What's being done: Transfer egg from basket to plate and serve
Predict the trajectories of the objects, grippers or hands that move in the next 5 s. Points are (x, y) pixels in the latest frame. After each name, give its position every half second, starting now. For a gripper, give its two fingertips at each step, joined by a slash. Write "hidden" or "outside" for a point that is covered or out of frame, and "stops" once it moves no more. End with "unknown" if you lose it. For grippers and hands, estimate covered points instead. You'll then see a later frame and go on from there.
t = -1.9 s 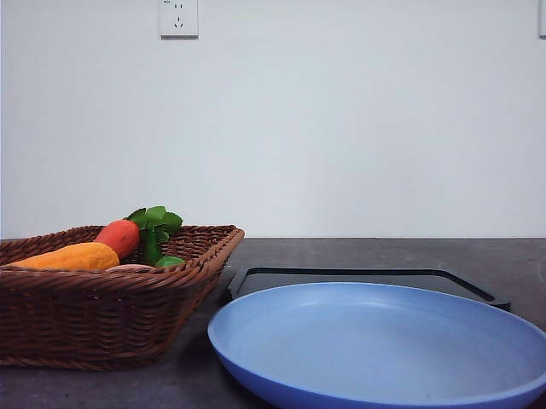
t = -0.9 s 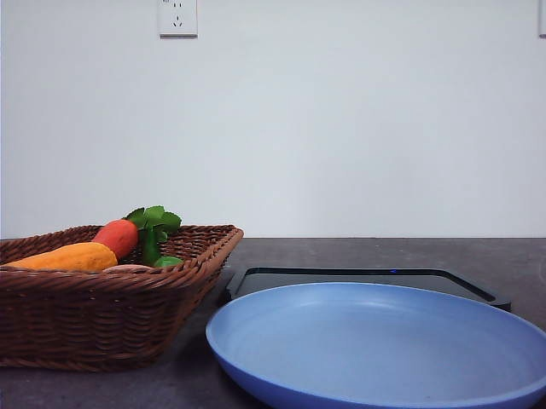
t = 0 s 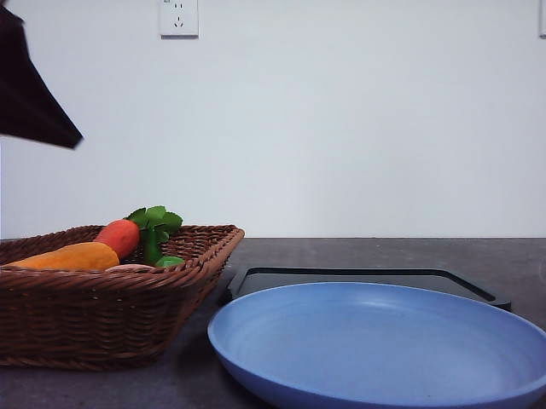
blue plate: (381, 350) (381, 350) (377, 349) (404, 287) (443, 223) (464, 185) (467, 179) (466, 182) (427, 215) (420, 220) (426, 231)
brown egg: (131, 286) (131, 286) (131, 286) (131, 286) (131, 286) hidden hidden (146, 182) (312, 41) (376, 159) (395, 189)
robot's left gripper: (84, 152)/(89, 145) (81, 174)/(104, 144) (81, 175)/(104, 144) (71, 187)/(102, 162) (143, 238)/(160, 241) (142, 303)/(158, 313) (145, 322)/(151, 326) (171, 191)/(178, 188) (365, 50)/(380, 31) (411, 200)/(433, 194) (397, 206)/(448, 191)
robot's right gripper: (542, 186)/outside (486, 305)/(511, 320) (462, 331)/(462, 331) (481, 261)/(481, 261) (544, 179)/(544, 179) outside outside outside (524, 204)/(524, 204) (522, 204)/(522, 204) (534, 212)/(534, 212)

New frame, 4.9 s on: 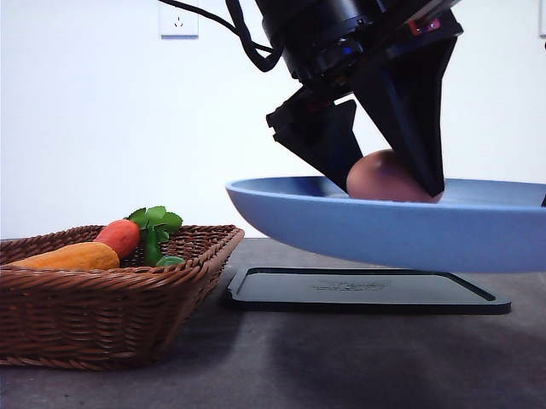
blue plate: (424, 224) (437, 277) (374, 249) (342, 267) (338, 275) stops
brown egg: (395, 182) (397, 232) (348, 223) (283, 249) (288, 260) (285, 260) (278, 259) stops
robot's left gripper: (404, 202)/(454, 188) (340, 72)/(382, 36) outside outside outside outside (69, 18)/(69, 18) (8, 70)/(8, 70) outside outside outside
robot's right gripper: (530, 209)/(530, 209) (536, 256)/(536, 256) (449, 238)/(449, 238) (400, 260)/(400, 260) (396, 269)/(412, 281) (428, 188)/(430, 190) (442, 95)/(442, 95) (484, 90)/(484, 90) (490, 106)/(490, 106) stops

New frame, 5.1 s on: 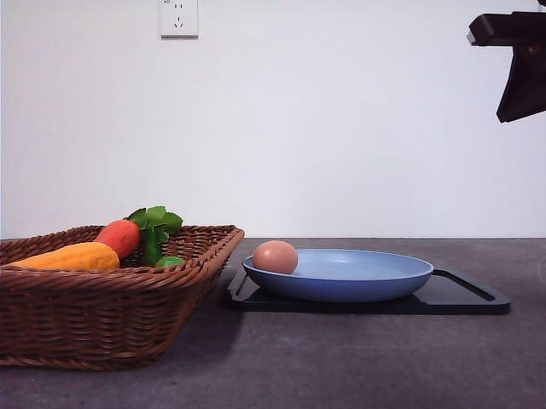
robot's right gripper: (490, 106)/(490, 106) (490, 105)/(490, 105) (490, 106)/(490, 106) (513, 73)/(513, 73) outside outside stops

